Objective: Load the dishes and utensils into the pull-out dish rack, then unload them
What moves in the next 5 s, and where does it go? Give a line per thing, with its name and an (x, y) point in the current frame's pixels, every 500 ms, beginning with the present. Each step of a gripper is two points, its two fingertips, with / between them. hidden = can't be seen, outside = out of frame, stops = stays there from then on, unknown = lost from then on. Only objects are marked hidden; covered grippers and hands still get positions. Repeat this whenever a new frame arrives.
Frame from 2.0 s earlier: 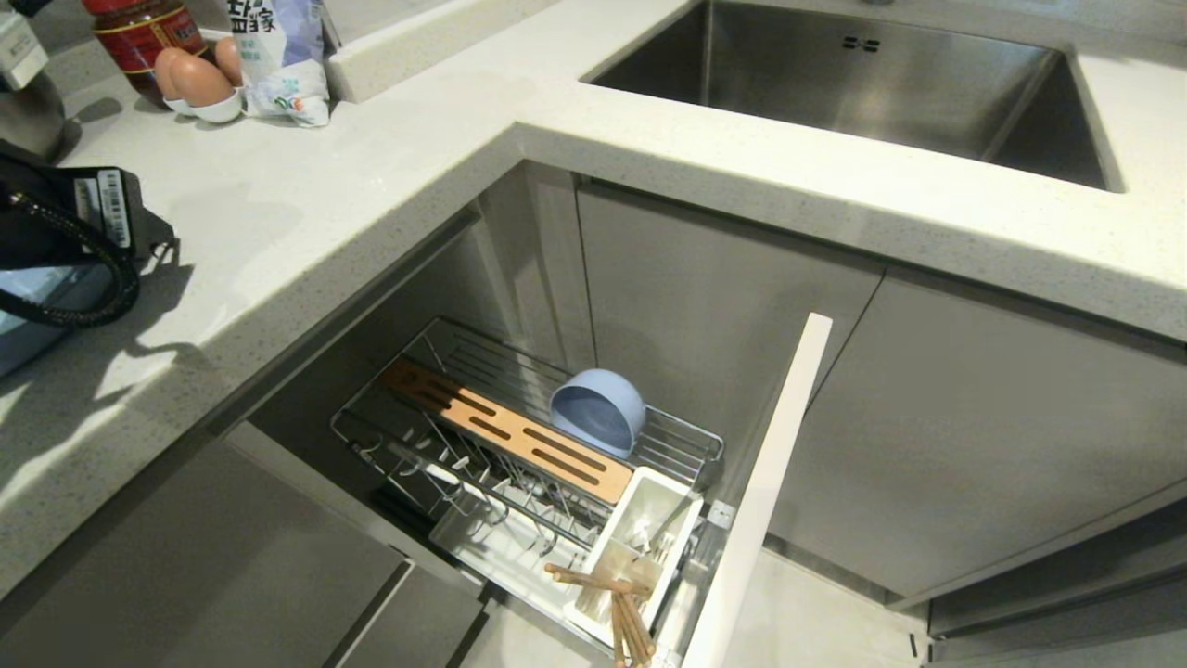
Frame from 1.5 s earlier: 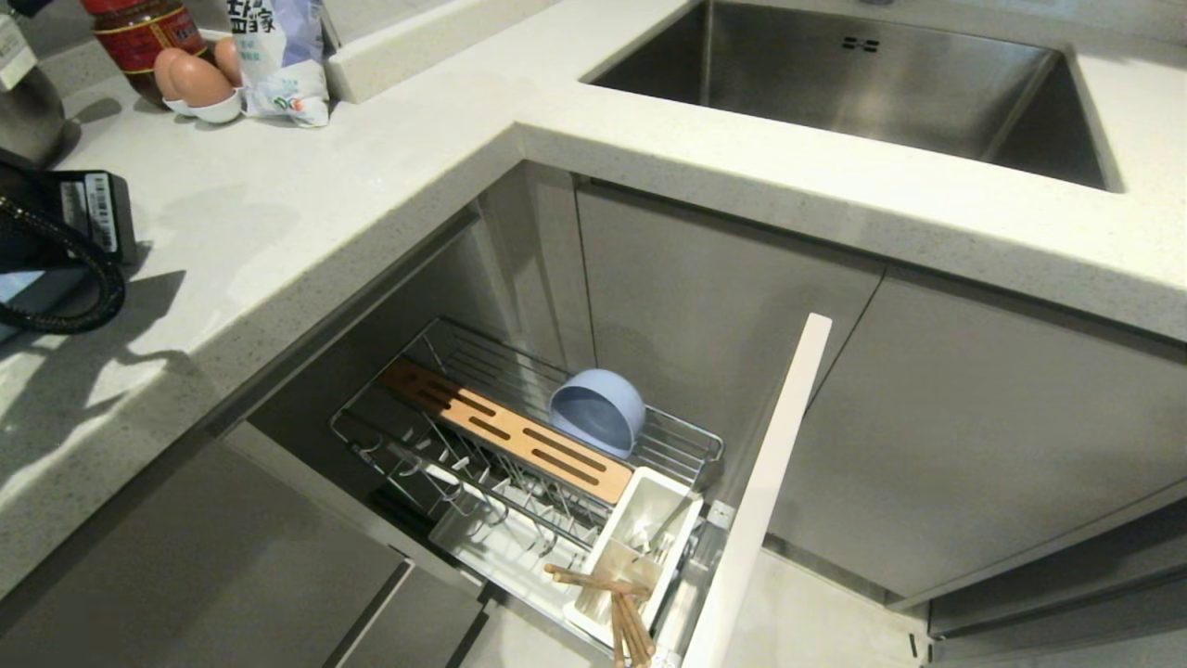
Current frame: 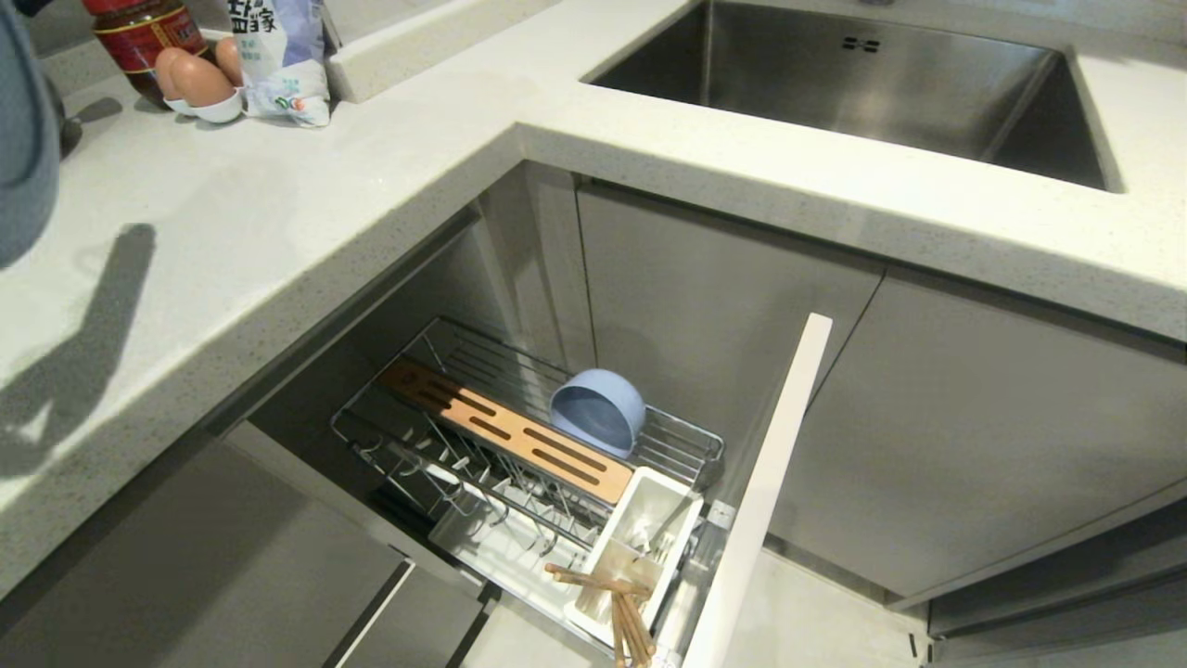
blue plate: (0, 121) (176, 65) (416, 159) (480, 297) (496, 360) (504, 417) (508, 457) (504, 462) (504, 457) (511, 450) (521, 457)
robot's left gripper: outside outside (387, 8)/(387, 1) (435, 170)/(436, 165) (467, 249)/(468, 245) (464, 324)/(465, 320) (452, 359)/(453, 356) (454, 374)/(455, 370) (452, 358)/(452, 354) (460, 353)/(460, 349) (472, 376)/(472, 373)

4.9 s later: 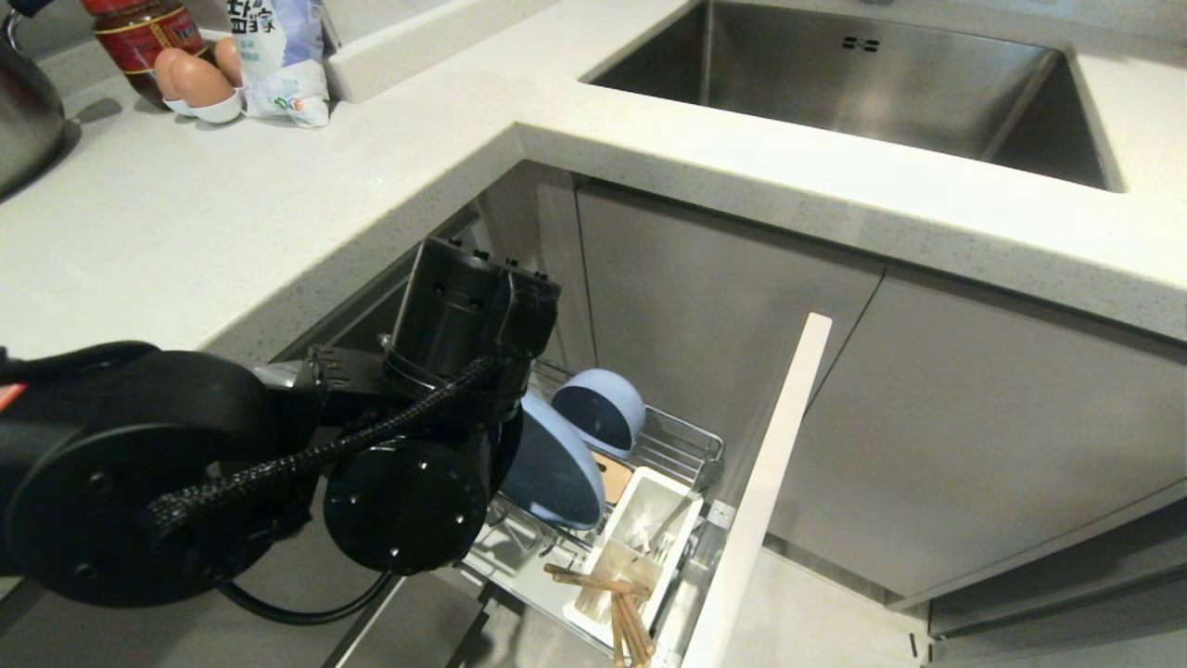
blue plate: (519, 453) (525, 468) stops
robot's left gripper: (466, 367)/(466, 364) (467, 391)/(468, 388) (471, 412)/(472, 409) (472, 418)/(473, 415) (467, 446)/(479, 389) (444, 474)/(472, 382) (424, 430)/(446, 368) (368, 237)/(368, 234) outside outside outside

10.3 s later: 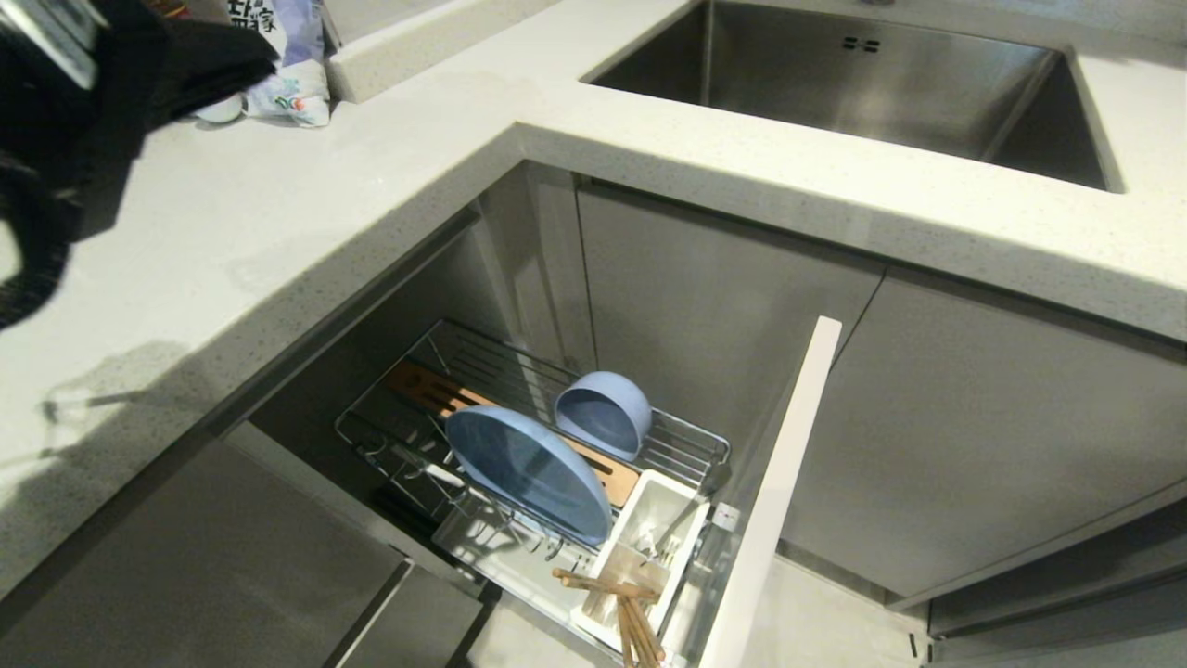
robot's left gripper: (274, 61)/(275, 59) (467, 202)/(469, 200) (528, 287)/(530, 285) (494, 335)/(556, 305) (419, 446)/(531, 391) (415, 476)/(529, 401) (462, 477)/(561, 403) (475, 480)/(569, 410) (496, 469)/(560, 422) (525, 448)/(536, 440) (525, 436)/(537, 429)

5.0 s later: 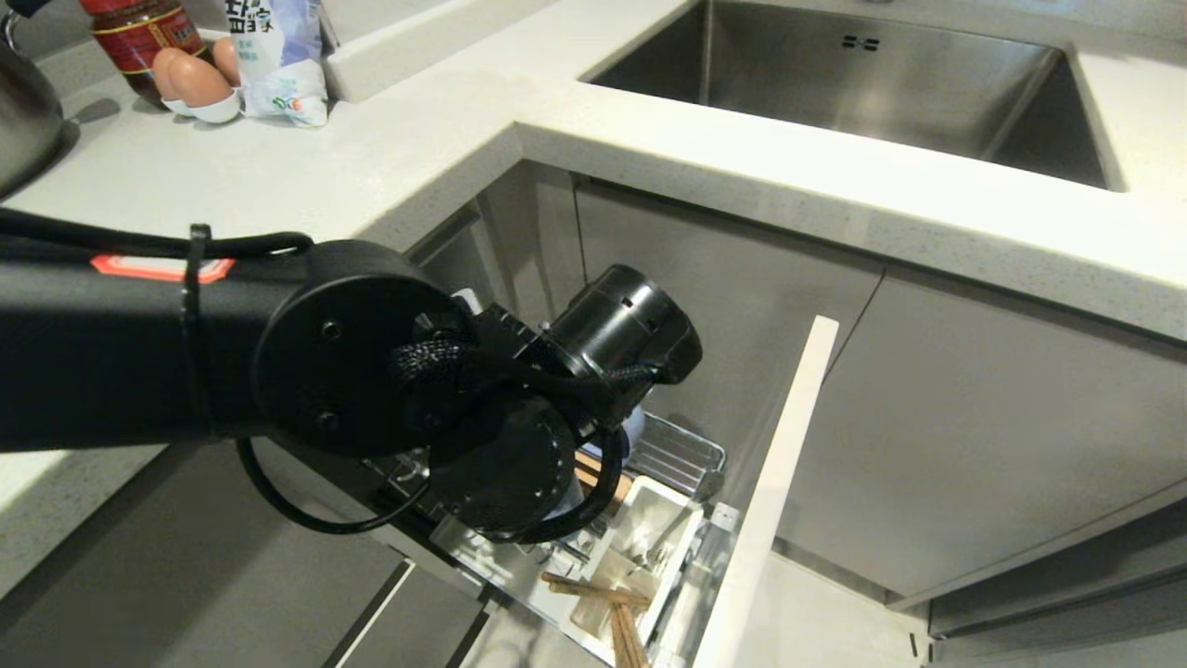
blue plate: (514, 460) (506, 413) (493, 319) (379, 209) (265, 100) hidden hidden hidden hidden hidden hidden
robot's left gripper: (525, 436)/(537, 429) (553, 385)/(561, 381) (572, 264)/(582, 260) (488, 23)/(499, 17) outside outside outside outside outside outside outside

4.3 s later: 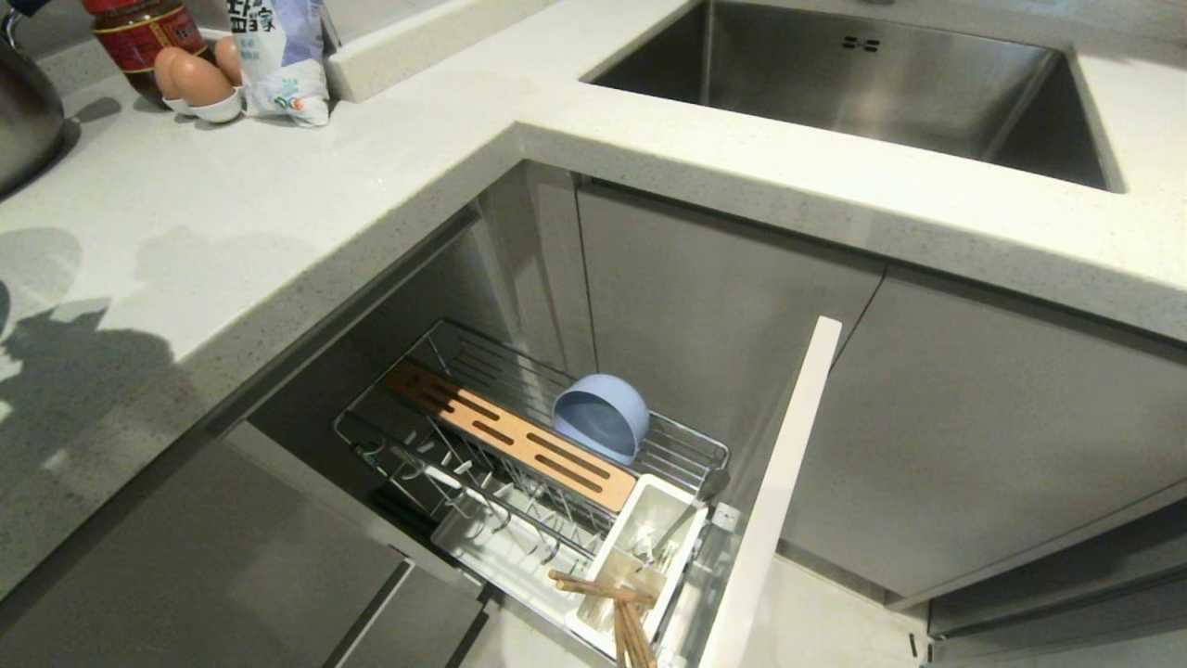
blue plate: hidden hidden (0, 241) (2, 257) (1, 272) (0, 275) (0, 275) hidden (0, 275) stops
robot's left gripper: outside outside outside outside outside/(38, 345) outside/(135, 147) (153, 82)/(156, 79) (396, 256)/(399, 255) (510, 377)/(519, 374) (552, 433)/(619, 406) (579, 436)/(652, 399)

